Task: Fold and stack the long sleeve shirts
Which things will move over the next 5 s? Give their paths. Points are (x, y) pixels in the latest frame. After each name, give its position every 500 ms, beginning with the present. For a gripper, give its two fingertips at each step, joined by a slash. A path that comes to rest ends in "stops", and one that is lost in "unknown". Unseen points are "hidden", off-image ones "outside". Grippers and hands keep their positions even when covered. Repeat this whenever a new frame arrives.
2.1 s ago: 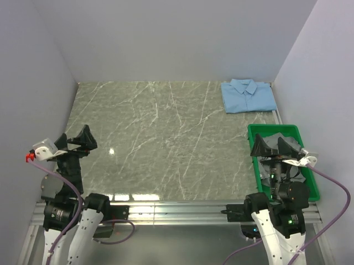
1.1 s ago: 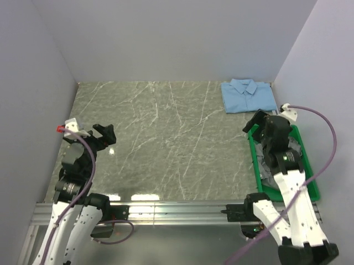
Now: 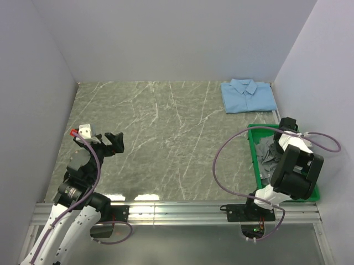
grey long sleeve shirt: (279, 161) (280, 155) (255, 95) (185, 108) (150, 131) (143, 137) (143, 137) (144, 136) (152, 132) (157, 132) (158, 135)
robot's left gripper: (101, 134)/(122, 132) (102, 134)/(122, 133) (100, 135)/(121, 133) (93, 136)/(113, 132) (77, 142)/(95, 133) (104, 143)/(120, 134) (116, 146)/(133, 138) (117, 150)/(134, 142) (119, 146)/(136, 140) (129, 132)/(146, 134) (155, 121)/(171, 129)
robot's right gripper: (275, 156)/(277, 161) (288, 117)/(288, 117) (240, 39)/(240, 39) (149, 64)/(149, 64) (144, 151)/(150, 137) (169, 141)/(180, 135) (166, 147)/(175, 143) (172, 139)/(172, 139) (189, 104)/(189, 104) (193, 89)/(193, 89) (177, 99)/(177, 99)

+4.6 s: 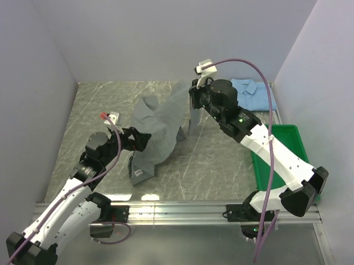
grey long sleeve shirt: (159, 132) (158, 135) (157, 137) (154, 135) (147, 132) (142, 132) (142, 134) (146, 135) stops
robot's left gripper: (134, 130)/(151, 134) (159, 115)/(175, 125) (168, 107)/(185, 116) (165, 107)/(165, 107) (121, 95)/(121, 95) (88, 104)/(88, 104) (84, 109)/(84, 109) (81, 104)/(81, 104) (86, 86)/(88, 85) (81, 81)/(97, 73) (100, 131)/(115, 121)
robot's right gripper: (189, 89)/(189, 89) (175, 100)/(175, 100) (172, 102)/(172, 102) (169, 104)/(180, 100) (180, 113)/(190, 112) (176, 138)/(185, 136) (174, 137)/(182, 134) (204, 132)/(204, 132) (215, 134)/(215, 134) (203, 133)/(214, 132) (192, 132)/(203, 130)

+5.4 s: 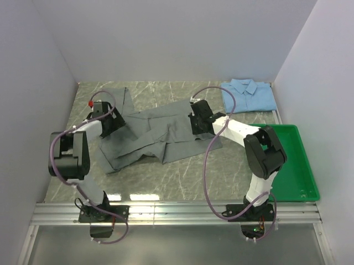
grey long sleeve shirt: (147, 134) (148, 133) (150, 131) (154, 138) (154, 138) (154, 138) (154, 138) (153, 139) (152, 143) (152, 146) (152, 146)
robot's left gripper: (109, 133)/(123, 124) (107, 118)/(121, 110) (100, 112)/(113, 102) (95, 99)/(109, 88) (113, 146)/(127, 134) (120, 157)/(131, 145) (124, 150)/(130, 143) (123, 141)/(123, 141) (115, 164)/(116, 163) (101, 167)/(114, 156) (126, 138)/(140, 130)
robot's right gripper: (194, 131)/(195, 131) (201, 137)/(201, 137) (203, 173)/(203, 173) (193, 168)/(203, 162) (194, 140)/(206, 139) (195, 138)/(206, 138) (195, 140)/(206, 139) (195, 140)/(206, 139) (197, 139)/(209, 138) (199, 138)/(211, 138) (201, 137)/(212, 136)

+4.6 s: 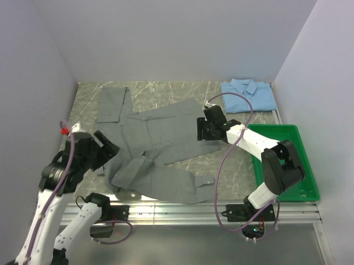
robot's left gripper: (106, 158)/(119, 148) (131, 131)/(145, 124) (139, 125)/(152, 120) (140, 119)/(152, 114) (139, 115)/(150, 109) (137, 111)/(148, 104) (134, 110)/(144, 102) (131, 110)/(144, 101) (109, 140)/(124, 131) (102, 145)/(118, 136) (100, 145)/(116, 136)
robot's right gripper: (199, 137)/(210, 137) (201, 136)/(211, 134) (200, 134)/(208, 132) (200, 136)/(204, 135) (205, 139)/(205, 139) (200, 158)/(200, 158) (204, 168)/(210, 167) (189, 145)/(195, 143) (167, 150)/(173, 145) (164, 150)/(166, 148) (175, 158)/(175, 158)

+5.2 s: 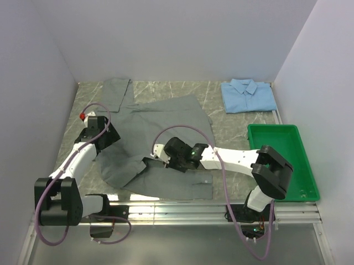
robot's left gripper: (100, 147)/(115, 138) (100, 143)/(115, 133) (97, 149)/(111, 139) (95, 149)/(108, 138) (94, 142)/(108, 132) (102, 145)/(116, 134) (105, 157)/(119, 145) (101, 155)/(115, 143) (106, 150)/(120, 139) (105, 159)/(116, 147) (105, 144)/(117, 132)
robot's right gripper: (178, 166)/(178, 165) (183, 155)/(190, 148) (202, 142)/(211, 143) (206, 140)/(214, 144) (211, 137)/(220, 140) (166, 151)/(175, 146) (171, 167)/(179, 160) (179, 175)/(185, 168) (187, 145)/(196, 141) (202, 145)/(211, 145) (206, 140)/(214, 143)

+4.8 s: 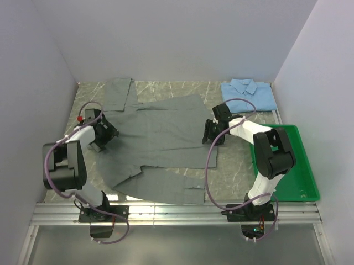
robot's left gripper: (105, 148)/(117, 137) (96, 143)/(108, 130) (99, 175)/(107, 161) (101, 176)/(106, 166) (106, 168)/(106, 168) (105, 168)/(105, 168) (101, 169)/(101, 169) (96, 162)/(96, 162) (97, 152)/(97, 152) (95, 150)/(99, 145) (95, 146)/(102, 138)
robot's right gripper: (203, 142)/(212, 145) (210, 138)/(220, 141) (213, 149)/(224, 154) (211, 151)/(223, 156) (211, 154)/(222, 159) (213, 159)/(220, 162) (217, 162)/(217, 162) (218, 151)/(218, 151) (214, 137)/(214, 137) (211, 130)/(217, 132) (205, 126)/(210, 127)

